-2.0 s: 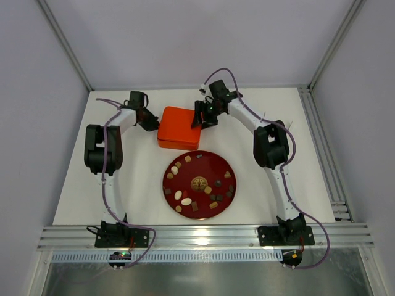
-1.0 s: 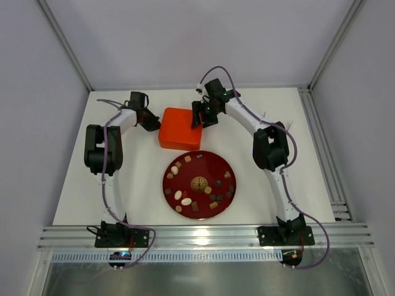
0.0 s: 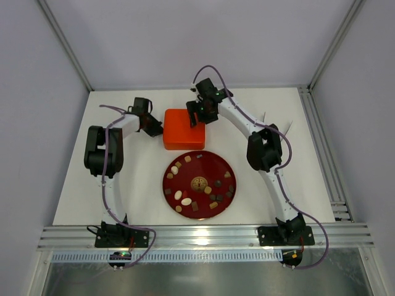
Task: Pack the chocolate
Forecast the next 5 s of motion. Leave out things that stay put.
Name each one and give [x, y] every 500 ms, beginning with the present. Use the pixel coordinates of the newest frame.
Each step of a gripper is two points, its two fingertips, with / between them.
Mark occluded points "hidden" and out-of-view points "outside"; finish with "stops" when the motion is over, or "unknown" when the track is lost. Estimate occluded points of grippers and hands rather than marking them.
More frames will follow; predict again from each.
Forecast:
robot's left gripper: [165, 132]/[165, 132] [162, 131]/[163, 129] [150, 127]/[157, 118] [157, 119]/[165, 110] [160, 121]/[167, 114] [162, 120]/[169, 115] [164, 119]/[170, 116] [167, 121]/[173, 118] [170, 126]/[175, 123] [170, 136]/[180, 131] [170, 146]/[179, 140]
robot's right gripper: [191, 127]/[204, 123] [191, 126]/[205, 121] [191, 125]/[205, 121] [191, 125]/[205, 121] [191, 125]/[205, 121] [192, 124]/[205, 120] [193, 123]/[207, 120] [194, 123]/[207, 119] [196, 128]/[210, 123] [197, 124]/[210, 121] [199, 120]/[212, 118]

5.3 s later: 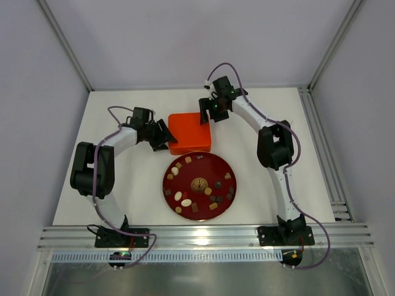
robot's left gripper: [169, 148]/[176, 143] [169, 148]/[174, 144] [171, 148]/[175, 145] [164, 147]/[174, 142] [158, 127]/[168, 121] [163, 120]/[170, 115] [160, 117]/[166, 113] [161, 111]/[167, 108] [163, 117]/[168, 114] [162, 117]/[168, 114] [162, 111]/[170, 107]
robot's right gripper: [200, 123]/[213, 121] [198, 141]/[211, 138] [203, 138]/[211, 137] [202, 135]/[213, 133] [200, 132]/[211, 131] [201, 131]/[212, 129] [201, 129]/[212, 128] [201, 129]/[212, 127] [201, 129]/[212, 127] [202, 128]/[213, 127] [213, 117]/[224, 117]

